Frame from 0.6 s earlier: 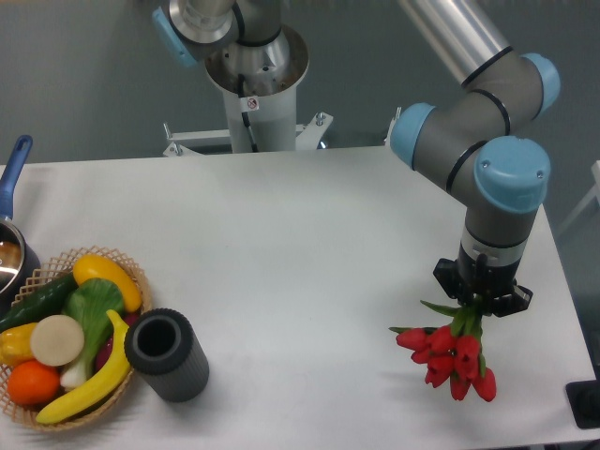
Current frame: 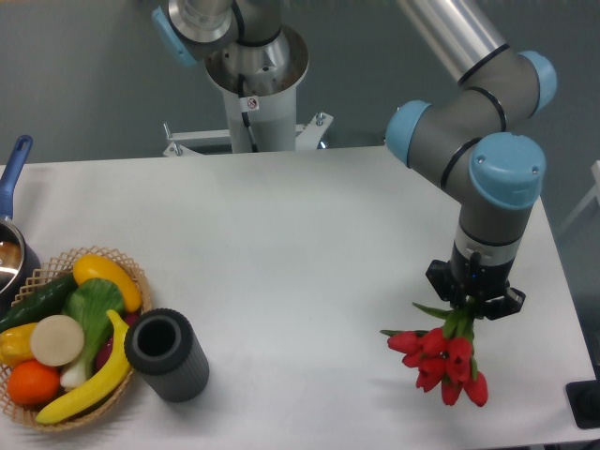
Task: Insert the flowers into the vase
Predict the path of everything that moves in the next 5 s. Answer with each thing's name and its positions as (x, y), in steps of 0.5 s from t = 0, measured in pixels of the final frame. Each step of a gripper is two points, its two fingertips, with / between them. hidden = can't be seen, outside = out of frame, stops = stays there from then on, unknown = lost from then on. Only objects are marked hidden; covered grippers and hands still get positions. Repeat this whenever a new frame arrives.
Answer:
red tulip bouquet: (444, 354) (399, 374) (354, 393) (279, 374) (188, 340) (97, 307) (65, 303) (58, 314) (69, 322) (85, 329) (96, 331)
gripper: (469, 317)/(467, 316) (438, 343)/(434, 342) (375, 372)/(370, 370) (302, 359)/(297, 356) (205, 302)/(200, 297) (120, 318)/(114, 309) (110, 323)/(102, 308) (94, 326)/(86, 311) (112, 347)/(105, 332) (124, 343)/(116, 326) (130, 348)/(119, 325)

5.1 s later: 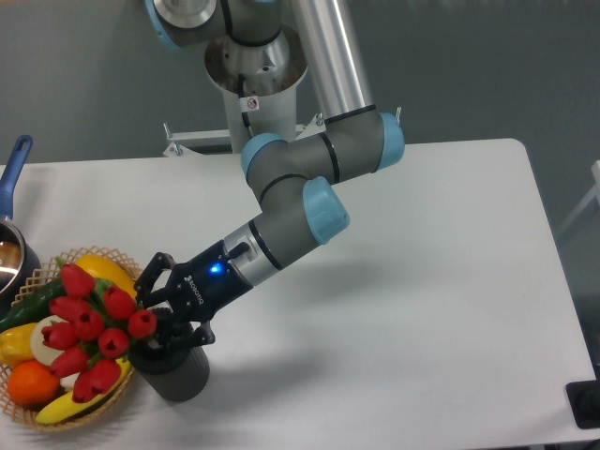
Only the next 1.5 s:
red tulip bouquet: (97, 330) (111, 316) (117, 309) (117, 308)
gripper: (132, 350)/(120, 325) (160, 352)/(140, 312) (211, 334)/(176, 284) (317, 311)/(269, 269)

